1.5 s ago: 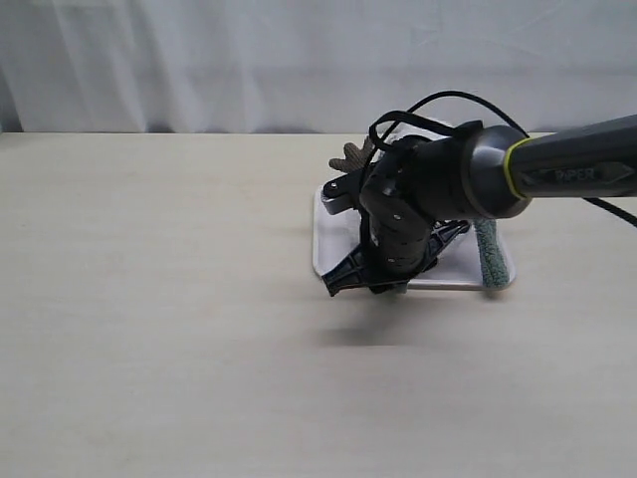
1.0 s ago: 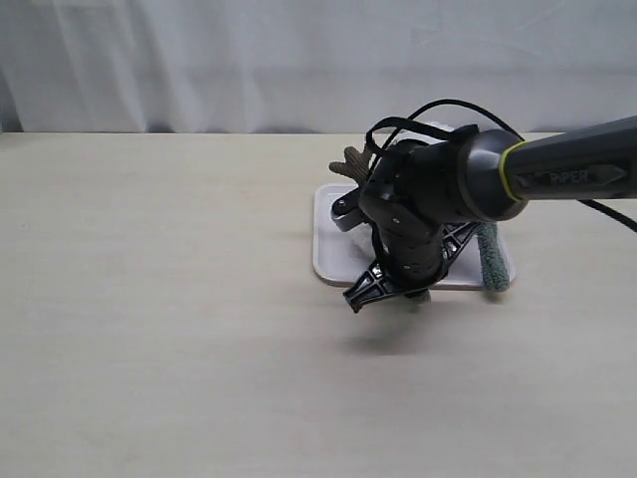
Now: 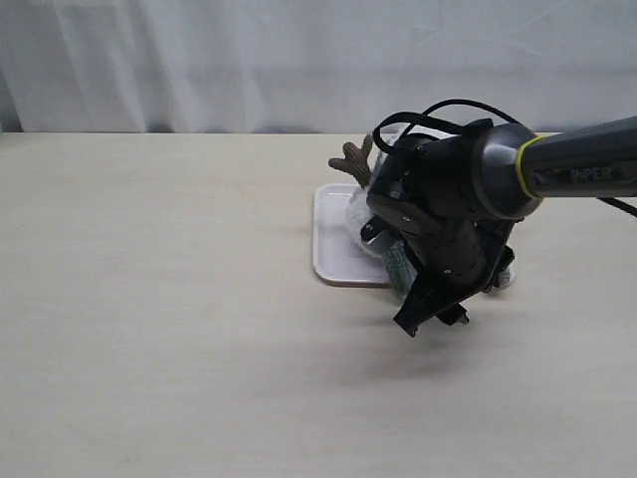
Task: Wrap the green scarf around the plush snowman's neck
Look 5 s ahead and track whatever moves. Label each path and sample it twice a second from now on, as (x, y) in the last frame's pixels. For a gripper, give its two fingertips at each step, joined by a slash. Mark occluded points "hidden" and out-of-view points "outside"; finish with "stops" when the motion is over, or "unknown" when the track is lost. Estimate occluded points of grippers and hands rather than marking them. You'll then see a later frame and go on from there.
green scarf: (439, 219) (438, 220) (437, 220) (437, 220) (437, 220) (431, 221) (424, 223) (423, 223) (423, 222) (420, 221) (422, 209)
robot's right gripper: (455, 314)/(489, 280) (464, 262)/(511, 240) (458, 256)/(503, 246) (467, 261)/(508, 252) (487, 267)/(495, 265) (476, 268)/(480, 267) (435, 273)/(438, 273) (426, 290)/(445, 289) (401, 299)/(446, 297) (388, 289)/(433, 286) (385, 285)/(430, 282)

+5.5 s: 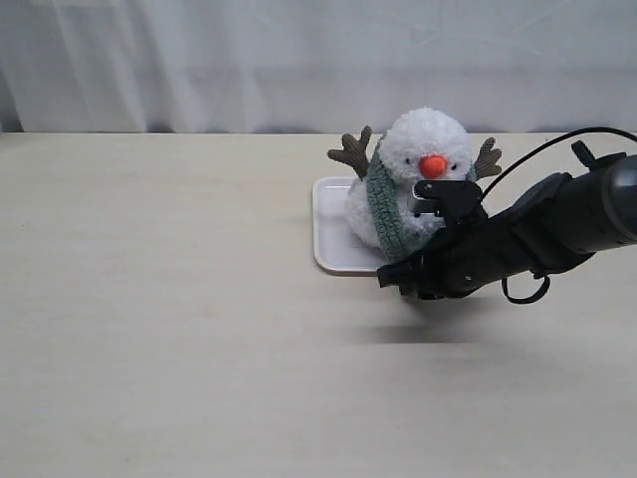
robot's right gripper: (400, 285)/(417, 283) (396, 268)/(398, 267) (458, 269)/(468, 265) (428, 264)/(474, 253) (453, 227)/(470, 224) (517, 188)/(521, 187) outside outside stops

